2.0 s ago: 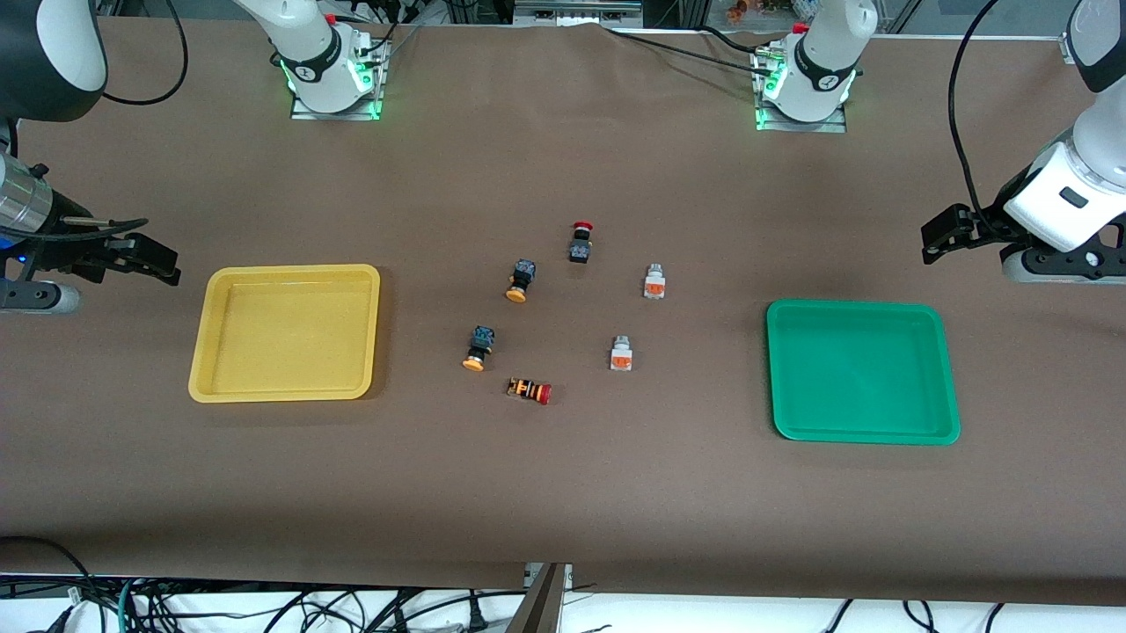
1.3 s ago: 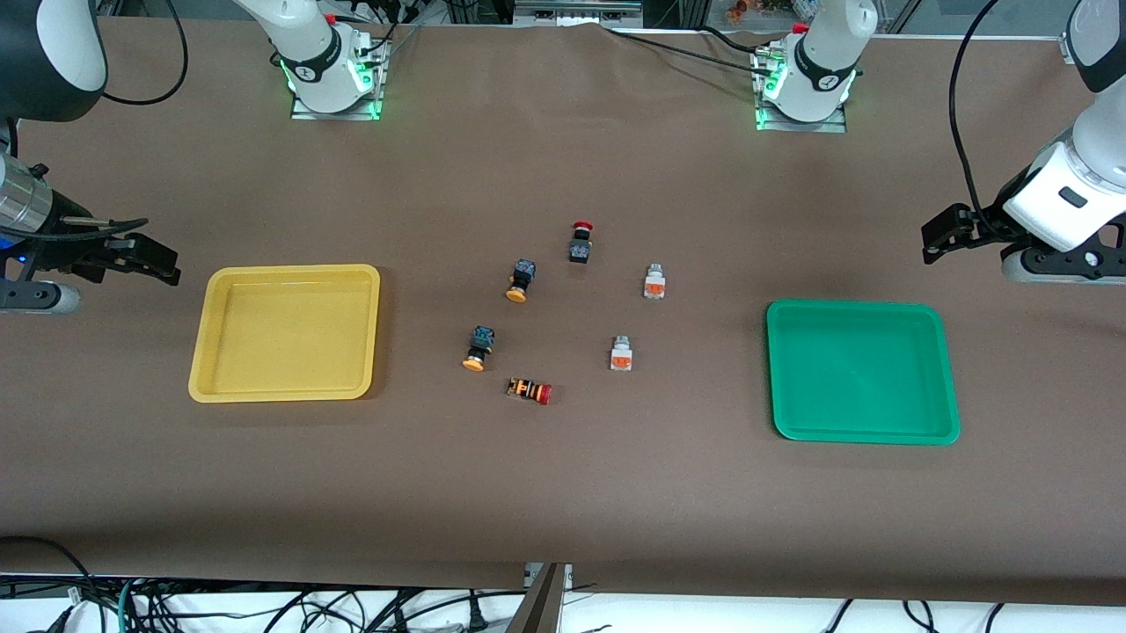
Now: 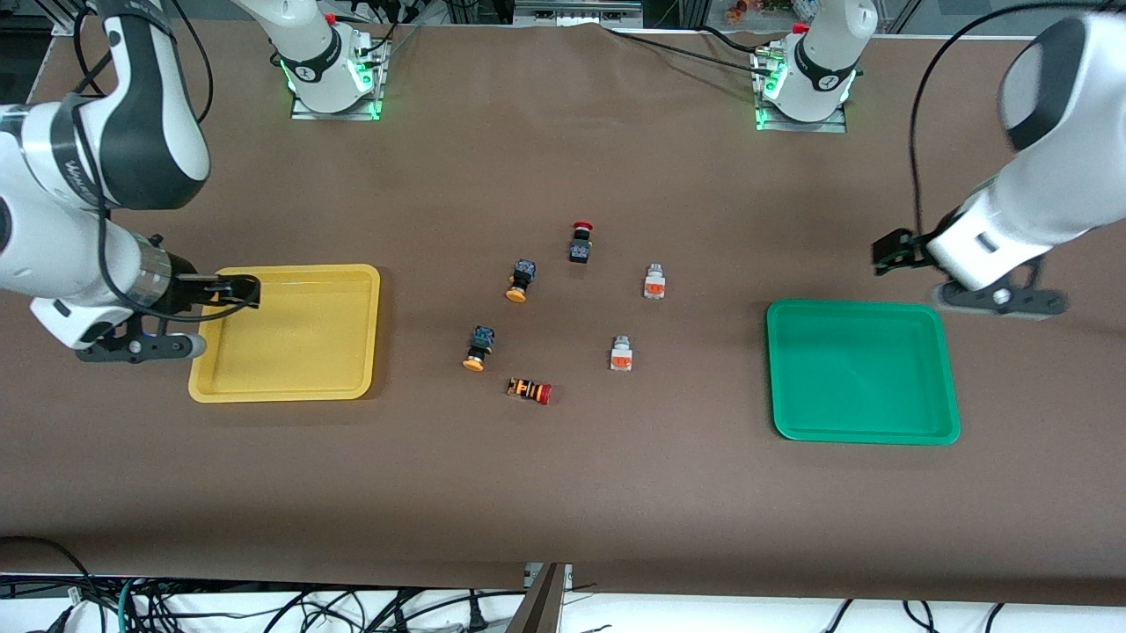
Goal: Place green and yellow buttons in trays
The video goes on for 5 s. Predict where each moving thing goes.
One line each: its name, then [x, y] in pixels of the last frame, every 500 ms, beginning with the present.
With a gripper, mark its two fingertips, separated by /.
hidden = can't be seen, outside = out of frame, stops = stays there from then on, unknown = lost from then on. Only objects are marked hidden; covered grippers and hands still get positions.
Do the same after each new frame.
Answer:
yellow-capped black button: [479, 348] [479, 348] [479, 348] [479, 348] [476, 349] [465, 350] [453, 352] [397, 358] [292, 364] [250, 354] [253, 335]
white and orange button: [655, 281] [655, 281] [655, 281] [655, 281] hidden hidden hidden hidden hidden hidden [809, 346]
robot's left gripper: [880, 268]/[946, 274] [769, 321]/[827, 328] [676, 351]/[729, 354] [647, 305]/[695, 306] [630, 276]/[674, 281] [645, 279]/[665, 281] [718, 292]/[740, 295] [813, 339]/[836, 345] [797, 340]/[824, 347] [748, 340]/[800, 356] [636, 344]/[686, 359]
robot's right gripper: [192, 305]/[253, 302] [269, 321]/[326, 322] [373, 325]/[425, 333] [430, 333]/[476, 345] [453, 331]/[497, 343] [467, 332]/[500, 340] [474, 336]/[492, 341] [396, 342]/[416, 345] [287, 349]/[308, 349] [244, 337]/[264, 336] [246, 321]/[266, 320]

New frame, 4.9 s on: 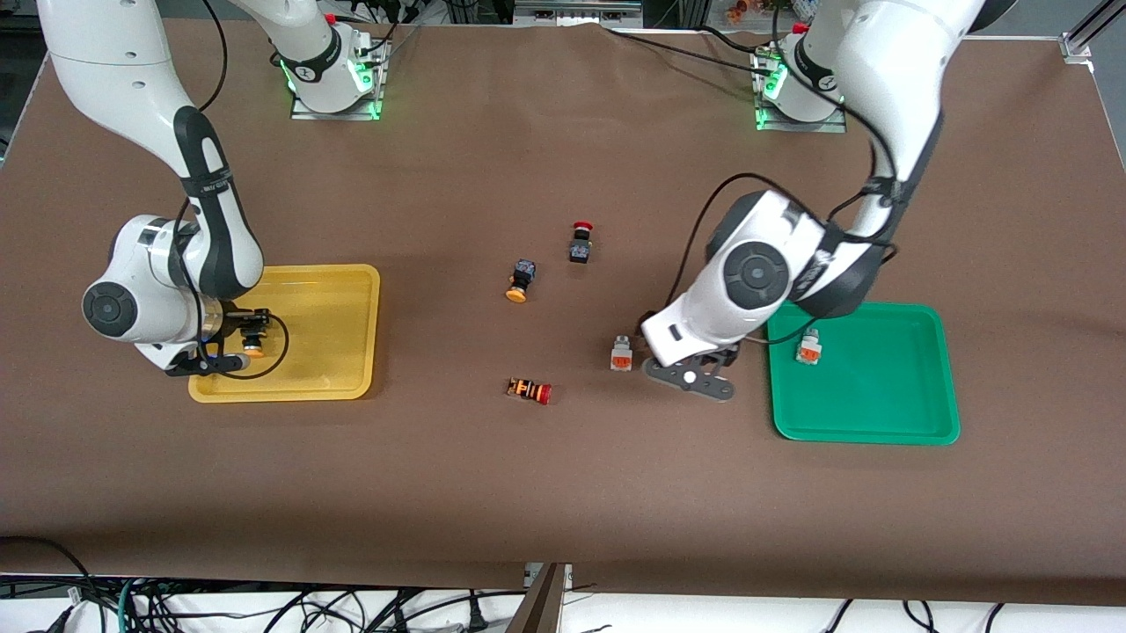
white and orange button: [621, 353] hidden hidden hidden hidden hidden [897, 399] [882, 391] [873, 387] stops
robot's left gripper: [650, 340]/[700, 357] [592, 346]/[639, 353] [600, 350]/[645, 355] [609, 354]/[630, 357] [674, 361]/[696, 365] [787, 378]/[809, 387] [884, 387]/[906, 397] [863, 383]/[887, 395] [869, 384]/[920, 407] [889, 334]/[946, 355] [896, 272]/[968, 283]
robot's right gripper: [246, 323]/[265, 321] [247, 317]/[267, 316] [227, 325]/[273, 320] [277, 324]/[325, 323] [367, 307]/[414, 314] [450, 287]/[495, 300] [496, 274]/[538, 288] [509, 264]/[550, 276] [519, 270]/[537, 276] [484, 289]/[503, 294] [392, 316]/[412, 318]

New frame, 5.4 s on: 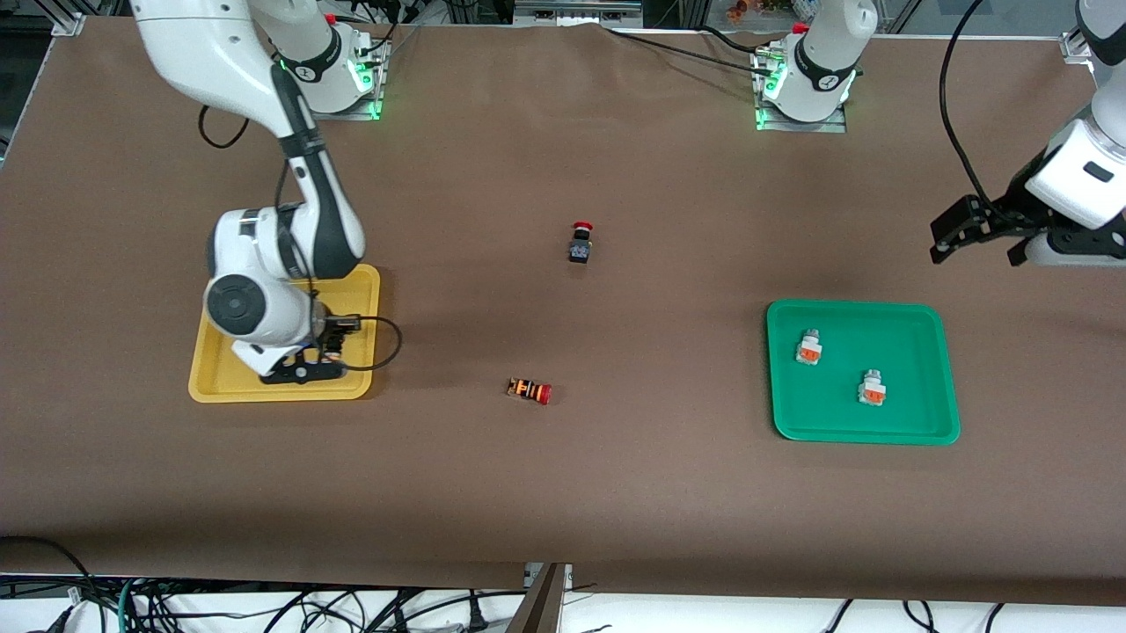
robot's left gripper: [934, 257]/[1005, 259] [931, 236]/[1000, 239] [926, 235]/[995, 240] stops
robot's right gripper: [324, 331]/[345, 329] [302, 330]/[322, 327] [306, 326]/[326, 323] [307, 325]/[329, 322] [288, 338]/[334, 331] [260, 352]/[311, 345] [254, 352]/[306, 345] [194, 325]/[249, 320] [147, 279]/[209, 271] [107, 225]/[178, 216] [104, 215]/[177, 205]

